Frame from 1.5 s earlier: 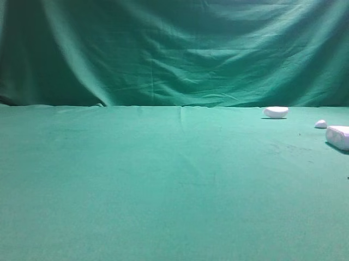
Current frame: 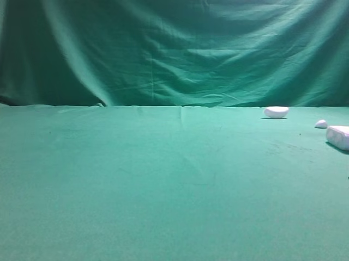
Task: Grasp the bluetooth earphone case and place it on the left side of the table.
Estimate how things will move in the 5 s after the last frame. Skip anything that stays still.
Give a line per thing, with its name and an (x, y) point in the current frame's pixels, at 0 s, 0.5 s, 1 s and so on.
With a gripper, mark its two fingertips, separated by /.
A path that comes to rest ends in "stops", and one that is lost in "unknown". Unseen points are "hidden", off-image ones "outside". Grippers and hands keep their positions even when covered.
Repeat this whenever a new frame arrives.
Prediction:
white earphone case: (341, 138) (341, 138) (341, 138) (341, 138) (341, 138) (341, 138) (343, 138) (324, 106) (193, 33) (44, 96) (19, 130)
black robot gripper: outside outside outside outside outside (328, 106)/(348, 104) (331, 138)/(348, 134) (307, 112)/(336, 107) (176, 37)/(210, 35) (25, 103)/(61, 101) (4, 132)/(42, 128)

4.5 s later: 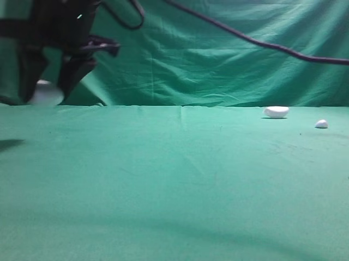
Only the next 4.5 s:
white earphone case: (45, 94) (20, 130) (17, 133) stops
black robot gripper: (26, 101)/(62, 100) (3, 135)/(42, 131) (21, 67)/(48, 68) (54, 22)/(65, 23) outside outside outside outside outside outside

